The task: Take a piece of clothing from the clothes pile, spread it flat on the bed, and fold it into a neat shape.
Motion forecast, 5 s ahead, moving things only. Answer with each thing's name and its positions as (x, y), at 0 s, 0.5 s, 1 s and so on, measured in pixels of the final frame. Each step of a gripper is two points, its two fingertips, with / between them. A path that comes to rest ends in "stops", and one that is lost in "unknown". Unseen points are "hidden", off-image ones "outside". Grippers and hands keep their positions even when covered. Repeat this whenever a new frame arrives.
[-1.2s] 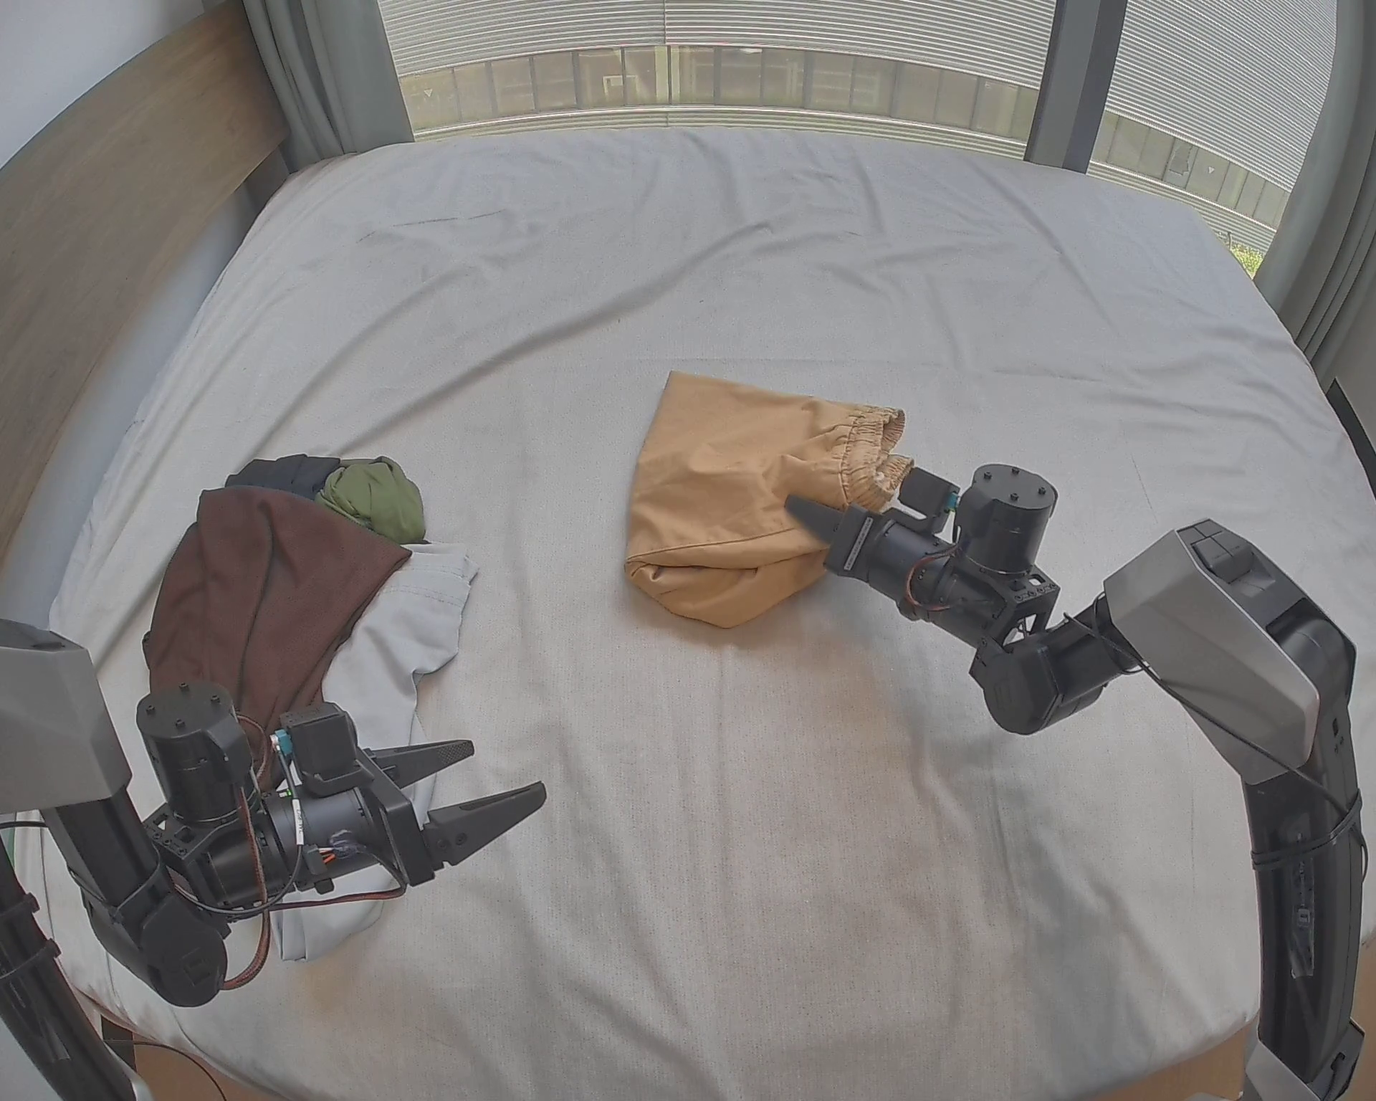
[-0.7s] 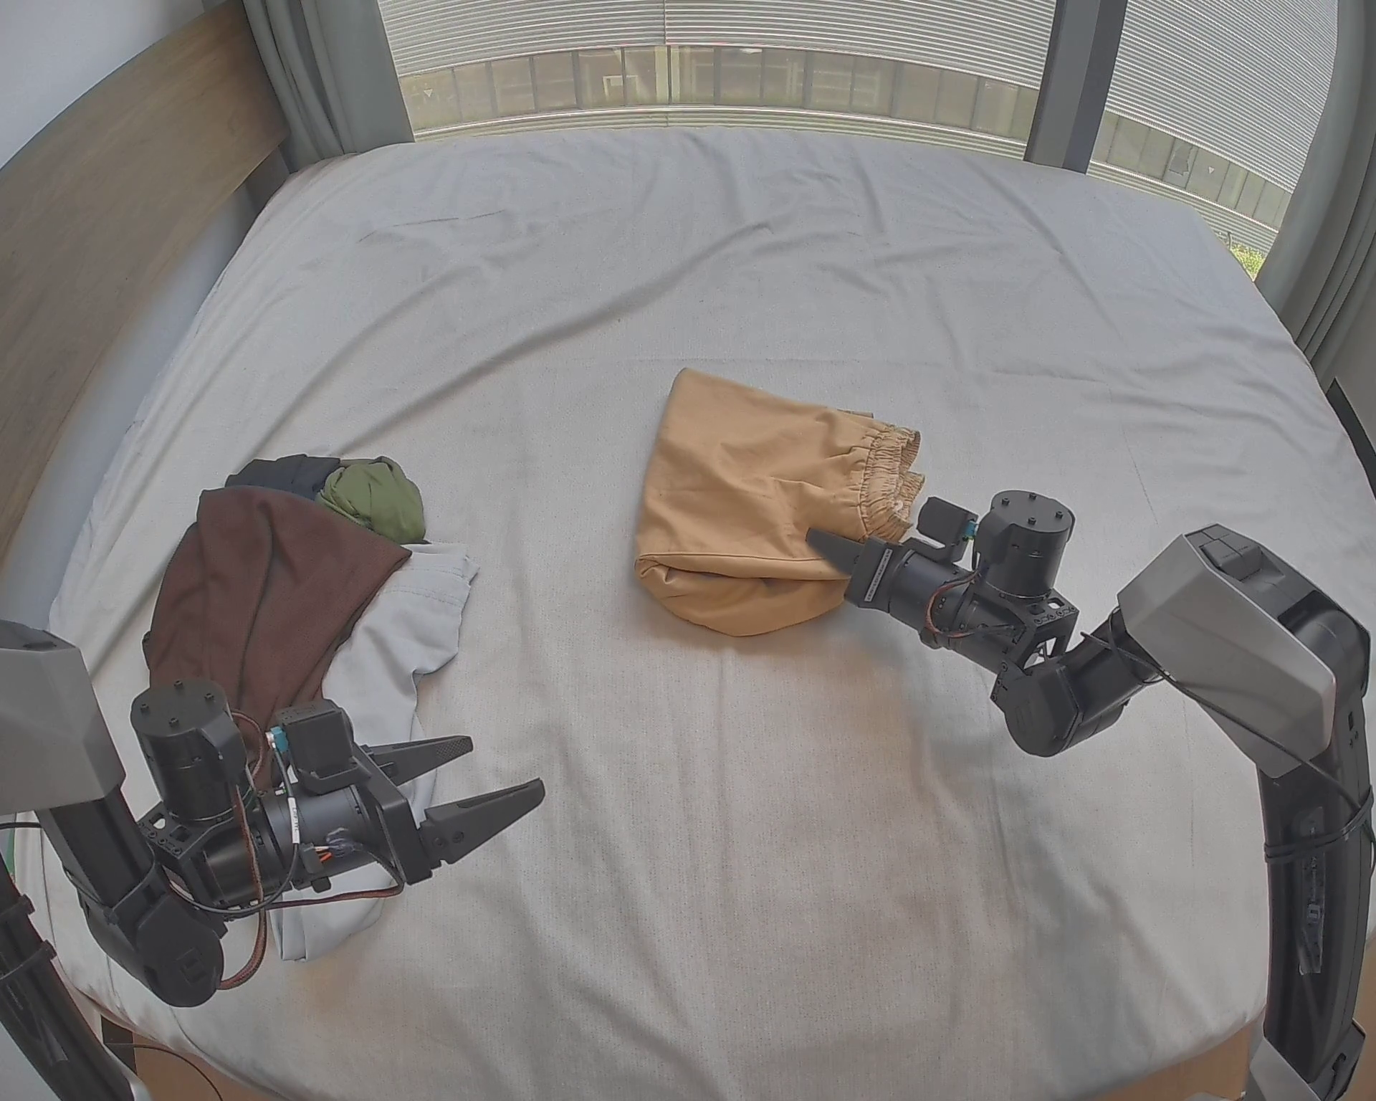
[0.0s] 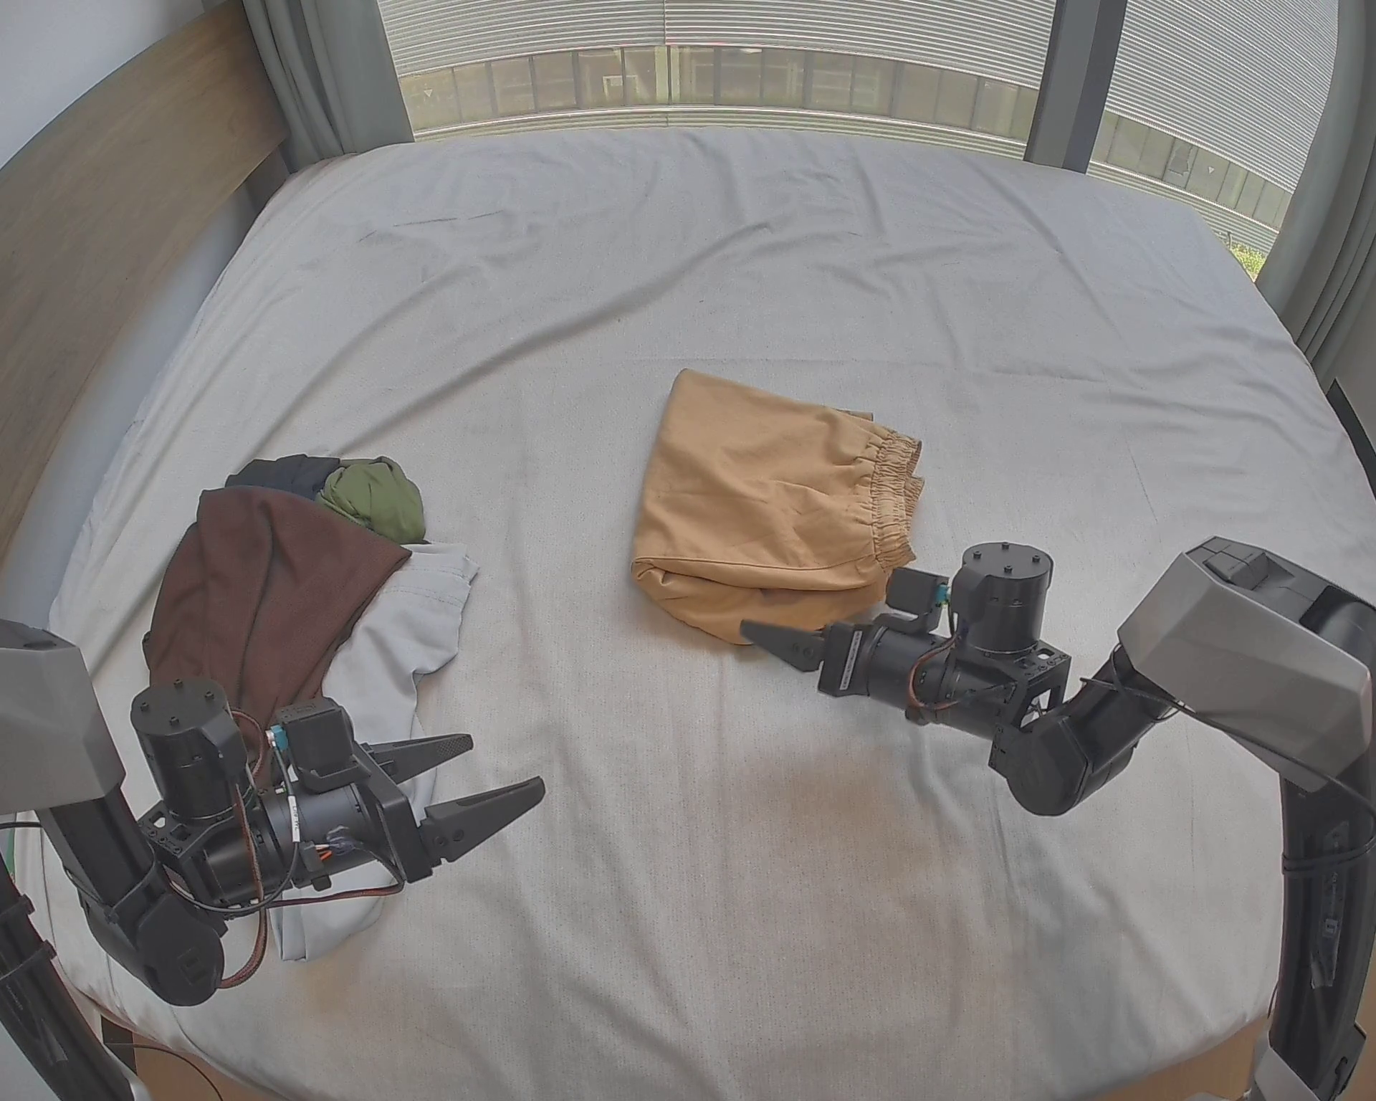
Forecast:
robot's left gripper: (469, 739)/(537, 786) (462, 735)/(530, 781) (462, 736)/(530, 781) (462, 737)/(530, 783) (460, 729)/(526, 769) (461, 719)/(521, 773) (343, 686)/(379, 791) (241, 815)/(260, 949) (173, 947)/outside (138, 957)/outside (113, 933)/(195, 1014)
robot's right gripper: (747, 617)/(815, 619) (680, 570)/(744, 581) (746, 459)/(800, 486) (752, 542)/(808, 560) (753, 537)/(814, 552) (799, 568)/(870, 557) (982, 595)/(1037, 560) (1221, 618)/(1260, 583) (1308, 813)/(1342, 739) (1305, 919)/(1367, 846) (1303, 913)/(1374, 864)

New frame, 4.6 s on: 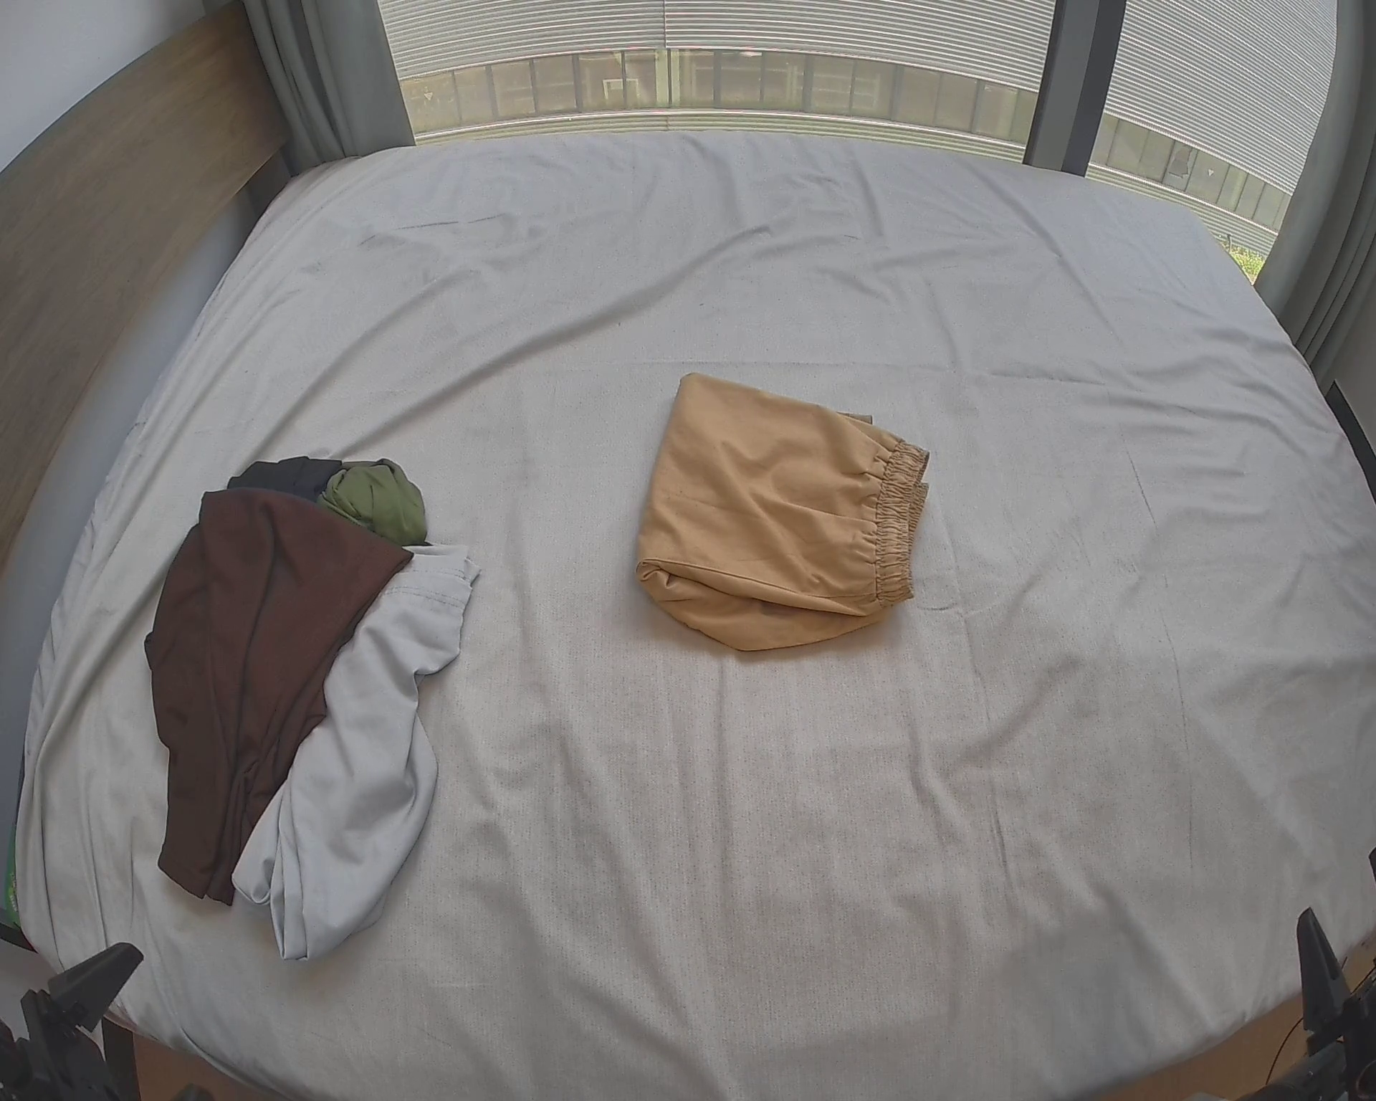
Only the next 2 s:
robot's left gripper: (132, 948)/(196, 1088) (104, 929)/(189, 1009) (53, 917)/(147, 966) (63, 922)/(161, 979) (63, 922)/(161, 979)

